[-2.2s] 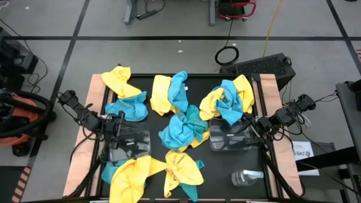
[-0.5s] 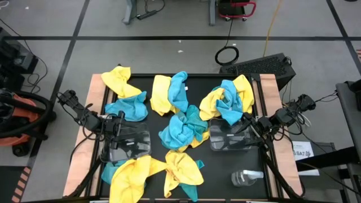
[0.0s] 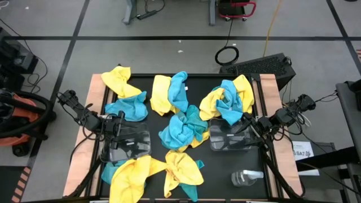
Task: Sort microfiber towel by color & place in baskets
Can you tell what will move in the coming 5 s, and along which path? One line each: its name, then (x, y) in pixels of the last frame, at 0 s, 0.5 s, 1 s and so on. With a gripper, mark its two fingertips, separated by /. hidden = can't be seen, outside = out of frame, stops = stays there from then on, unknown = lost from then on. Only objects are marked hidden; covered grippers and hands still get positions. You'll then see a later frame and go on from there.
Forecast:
robot's right gripper: (244, 145)/(236, 134) (244, 145)/(236, 134) (244, 145)/(236, 134) (244, 145)/(236, 134) (240, 135)/(235, 124) (242, 120)/(241, 107) (229, 112)/(231, 101) (231, 110)/(233, 101) (228, 108)/(230, 100) (226, 106)/(228, 100) (229, 105)/(229, 105)

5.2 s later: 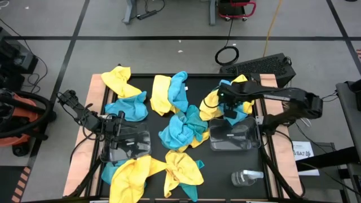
light blue towel: (231, 104) (225, 109) (233, 121) (239, 130) (226, 134) (222, 136) (224, 138) (225, 141) stops
robot's right gripper: (229, 103)/(229, 103) (232, 103)/(232, 103) (244, 108)/(244, 108) (243, 119)/(243, 119) (227, 129)/(227, 129) (220, 137)/(220, 137) (216, 138)/(216, 138) (217, 140)/(217, 139) (218, 142)/(217, 137) (219, 122)/(219, 114) (214, 116)/(215, 109)

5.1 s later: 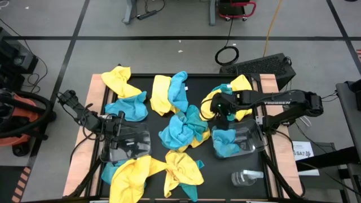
robot's right gripper: (214, 120)/(215, 113) (221, 139)/(220, 132) (222, 146)/(221, 138) (218, 142)/(218, 135) (216, 136)/(217, 129) (217, 137)/(218, 127) (208, 140)/(207, 129) (201, 140)/(200, 129) (201, 142)/(199, 133) (196, 138)/(196, 137) (198, 128)/(198, 128)

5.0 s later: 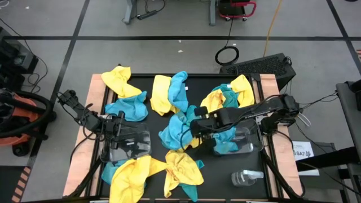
teal towel: (192, 121) (199, 116) (220, 113) (244, 113) (246, 118) (244, 122) (243, 133) (242, 141) stops
robot's right gripper: (198, 128)/(198, 128) (212, 104)/(212, 104) (236, 92)/(236, 92) (264, 92)/(264, 92) (264, 99)/(264, 99) (261, 112)/(261, 112) (252, 129)/(252, 129) (241, 140)/(241, 140) (239, 143)/(239, 143) (237, 147)/(237, 144) (236, 144)/(235, 139)

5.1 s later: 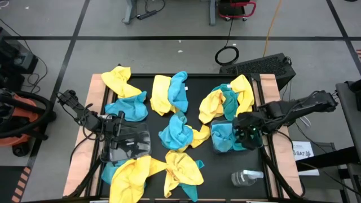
light blue towel: (176, 133) (176, 133) (176, 133) (176, 133) (176, 133) (176, 133) (176, 133) (175, 132) (183, 131) (191, 130) (196, 130)
robot's right gripper: (235, 142)/(234, 137) (223, 136)/(221, 130) (208, 142)/(207, 135) (198, 140)/(197, 133) (199, 138)/(198, 132) (192, 140)/(191, 134) (184, 149)/(181, 138) (179, 144)/(177, 136) (179, 139)/(178, 139) (183, 126)/(183, 126) (213, 114)/(213, 114)

